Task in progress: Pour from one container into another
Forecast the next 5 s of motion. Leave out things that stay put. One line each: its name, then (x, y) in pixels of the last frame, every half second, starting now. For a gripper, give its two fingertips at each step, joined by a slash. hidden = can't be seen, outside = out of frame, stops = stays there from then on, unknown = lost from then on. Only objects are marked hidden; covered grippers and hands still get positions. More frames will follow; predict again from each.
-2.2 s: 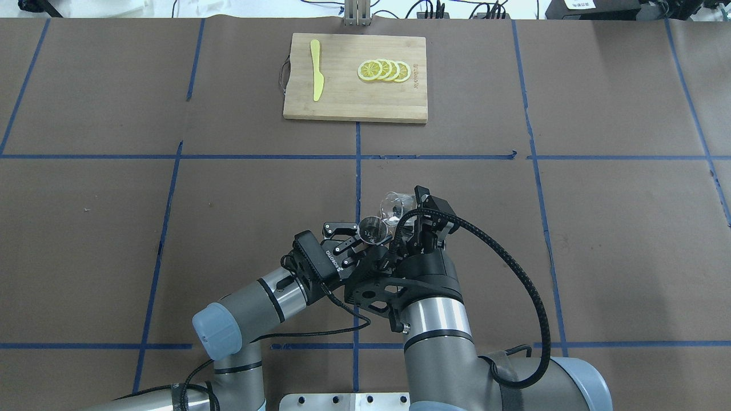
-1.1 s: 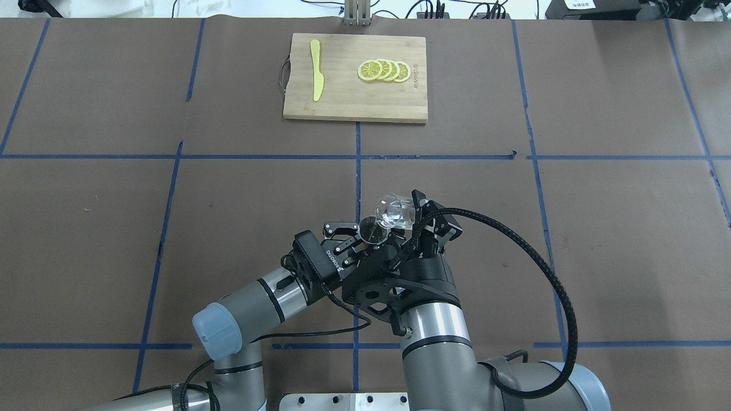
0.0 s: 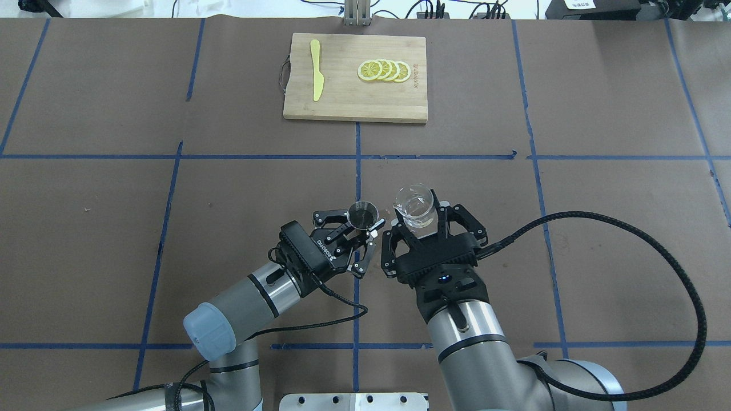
steel double-cone jigger: (362, 217) (347, 207) (272, 179) (216, 149) (153, 140) (95, 146) (68, 152) (43, 158) (51, 170) (58, 179) (62, 183)
small clear glass cup: (415, 207) (447, 198) (493, 173) (500, 169) (505, 169) (508, 167) (512, 164) stops
robot's left gripper: (378, 213)/(385, 221) (350, 189)/(358, 195) (280, 167)/(289, 172) (217, 133)/(227, 137) (156, 126)/(166, 131) (93, 138)/(103, 140) (61, 143)/(70, 142) (54, 148)/(63, 147) (57, 159)/(66, 159) (66, 172)/(74, 171) (69, 175)/(78, 175)
robot's right gripper: (397, 202)/(427, 191) (446, 184)/(475, 175) (472, 170)/(502, 162) (481, 167)/(510, 159) (484, 166)/(513, 159) (490, 166)/(517, 160) (494, 161)/(522, 156) stops

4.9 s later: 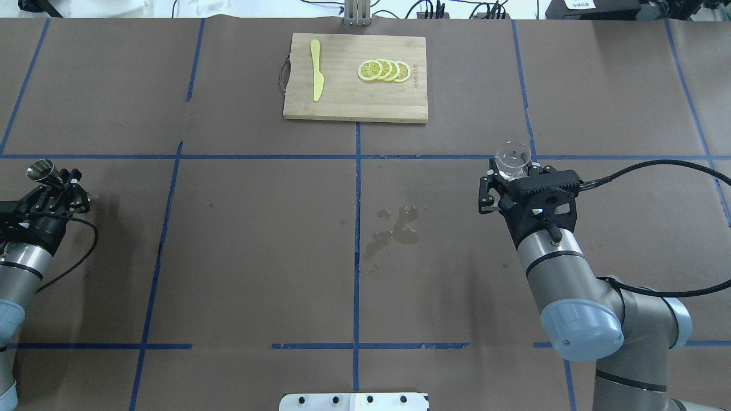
steel double-cone jigger: (62, 183) (65, 185) (67, 187) (67, 192) stops
robot's left gripper: (69, 174)/(77, 174) (71, 177)/(80, 176) (73, 179)/(82, 179) (73, 180)/(84, 180) (62, 184)/(97, 184) (64, 193)/(104, 194) (52, 203)/(91, 204) (40, 219)/(78, 222) outside/(22, 236) outside outside

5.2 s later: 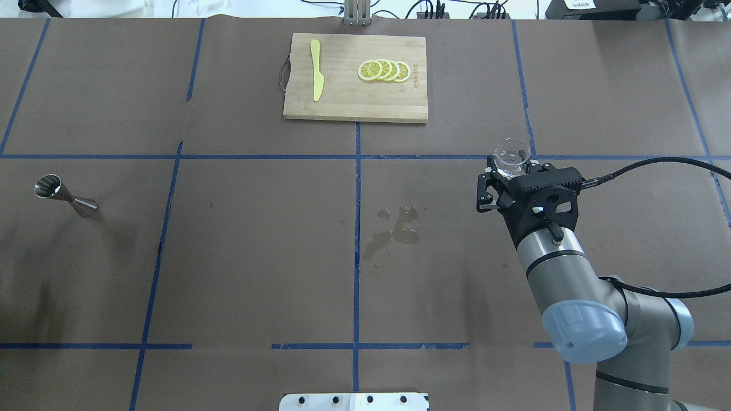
small clear glass cup: (512, 158) (512, 159) (512, 160) (508, 166) (501, 175) (504, 191) (512, 200) (518, 201) (522, 201) (525, 202) (529, 202)
robot's left gripper: outside outside outside/(15, 155) outside/(6, 109) outside outside outside stops
robot's right gripper: (490, 157)/(518, 153) (490, 158)/(518, 153) (491, 160)/(519, 155) (492, 161)/(519, 157) (482, 174)/(507, 171) (484, 189)/(507, 186) (495, 193)/(517, 191) (502, 195)/(524, 193) (505, 195)/(527, 193) (508, 196)/(530, 194) (511, 197)/(533, 195)

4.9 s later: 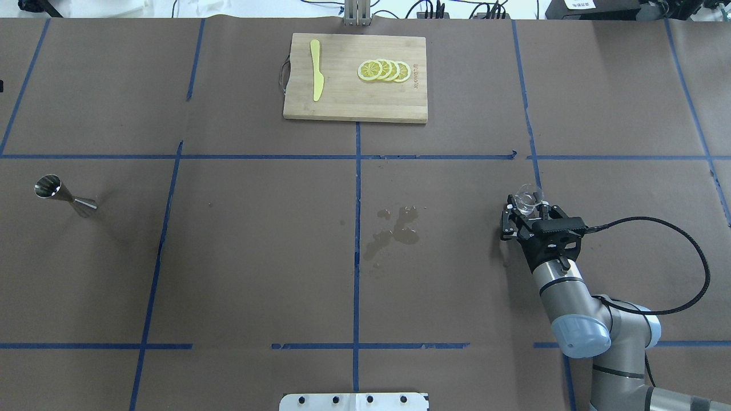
robot's right gripper: (510, 196)/(532, 194) (508, 198)/(538, 195) (507, 201)/(547, 197) (509, 206)/(550, 202) (521, 224)/(562, 219) (548, 240)/(590, 233) (613, 245)/(655, 237) (639, 222)/(680, 214) (640, 171)/(682, 163) (675, 110)/(719, 99) outside

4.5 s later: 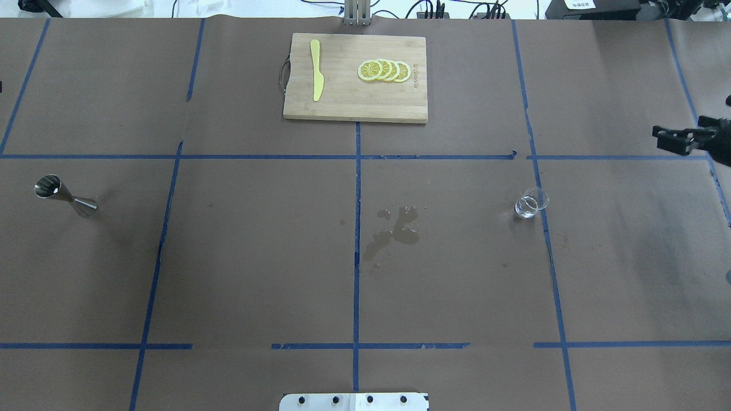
robot's right gripper: (670, 115)/(713, 104) outside outside outside outside outside outside outside outside outside outside

